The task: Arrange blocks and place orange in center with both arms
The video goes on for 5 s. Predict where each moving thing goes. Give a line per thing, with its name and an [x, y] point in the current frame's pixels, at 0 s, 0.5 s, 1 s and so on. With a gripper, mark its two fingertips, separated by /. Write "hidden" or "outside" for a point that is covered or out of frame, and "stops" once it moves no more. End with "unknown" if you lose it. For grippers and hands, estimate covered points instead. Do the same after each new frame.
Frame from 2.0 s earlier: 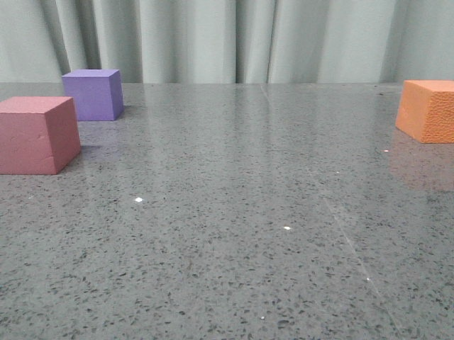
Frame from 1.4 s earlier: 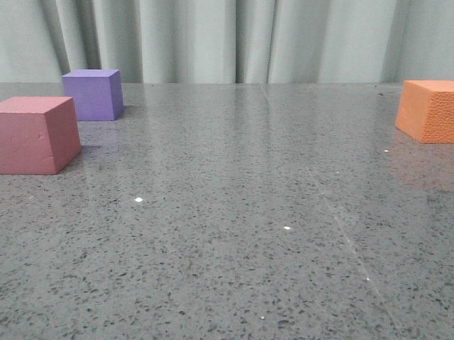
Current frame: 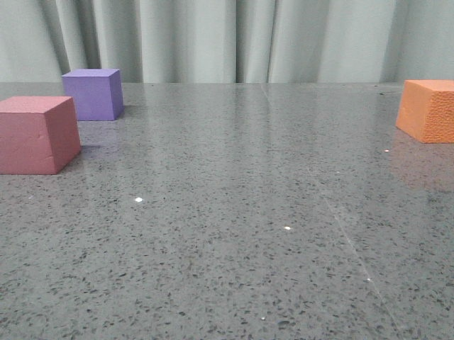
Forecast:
orange foam block: [438, 111] [438, 111] [438, 111] [438, 111] [438, 111] [438, 111] [438, 111] [436, 112] [405, 64] [293, 67] [229, 92]
robot's right gripper: outside outside outside [420, 21]/outside [413, 52]/outside [411, 68]/outside [405, 104]/outside [412, 105]/[452, 108] [373, 56]/[413, 61] [257, 49]/[296, 59] [201, 88]/[241, 92]

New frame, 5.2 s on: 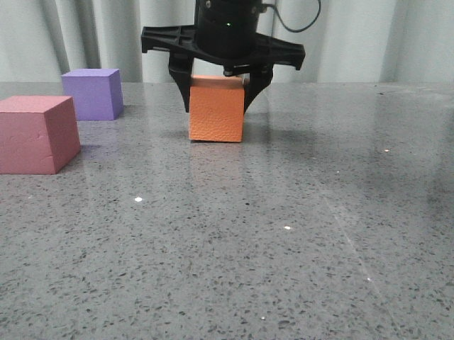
robot's right gripper: [200, 100]/[239, 104] [194, 103]/[244, 108] [209, 1]/[266, 5] outside outside outside outside outside outside outside outside

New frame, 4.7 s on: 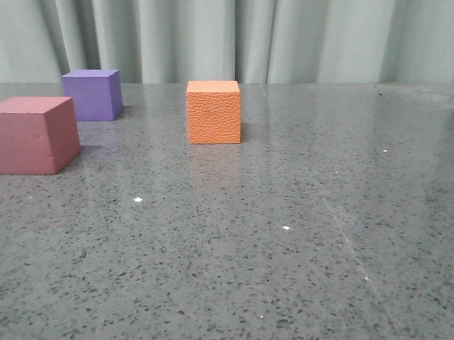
robot's left gripper: outside outside outside outside outside outside outside outside outside [191, 28]/[243, 23] [189, 64]/[241, 60]

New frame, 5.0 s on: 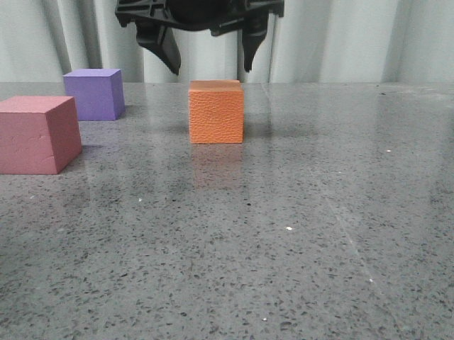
orange foam block: [215, 111] [215, 111] [188, 65] [161, 18] [124, 34] [84, 64] [62, 89] [70, 101] [74, 108] stops
robot's left gripper: [189, 64]/[241, 60] [194, 96]/[243, 92] [210, 99]/[243, 99] outside [69, 26]/[105, 27] [52, 60]/[86, 58] [55, 78]/[88, 75] [64, 97]/[98, 95] [65, 100]/[108, 95] [36, 20]/[84, 14] outside

